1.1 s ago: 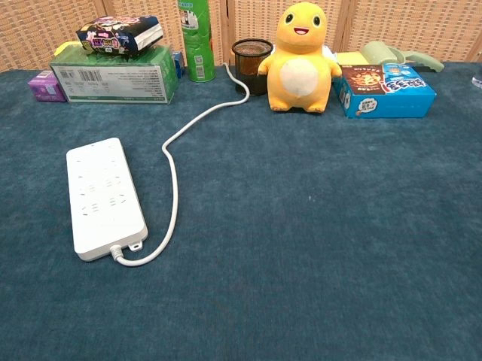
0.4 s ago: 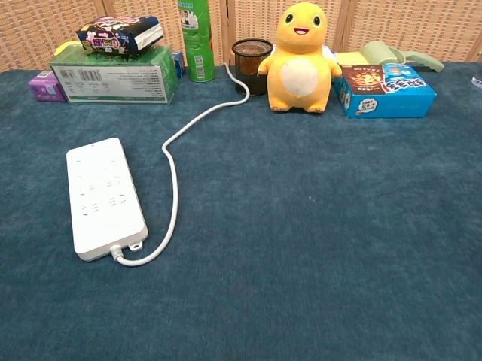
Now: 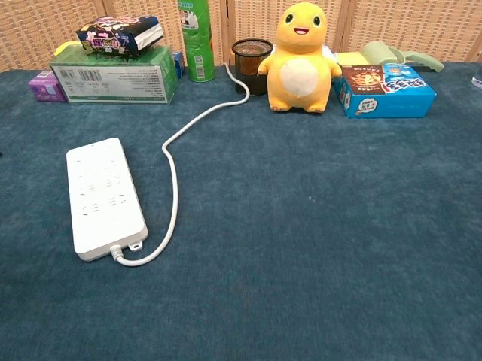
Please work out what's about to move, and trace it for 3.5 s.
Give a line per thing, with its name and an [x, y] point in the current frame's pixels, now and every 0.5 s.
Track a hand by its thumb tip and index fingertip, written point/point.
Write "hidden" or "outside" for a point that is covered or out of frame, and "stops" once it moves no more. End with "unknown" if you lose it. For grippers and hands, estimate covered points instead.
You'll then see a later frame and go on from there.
five-fingered robot hand: outside [33, 242]/[74, 216] [66, 238]/[99, 217] [69, 238]/[100, 218] [76, 240]/[104, 220] [73, 236]/[101, 214] [47, 215]/[78, 187] outside

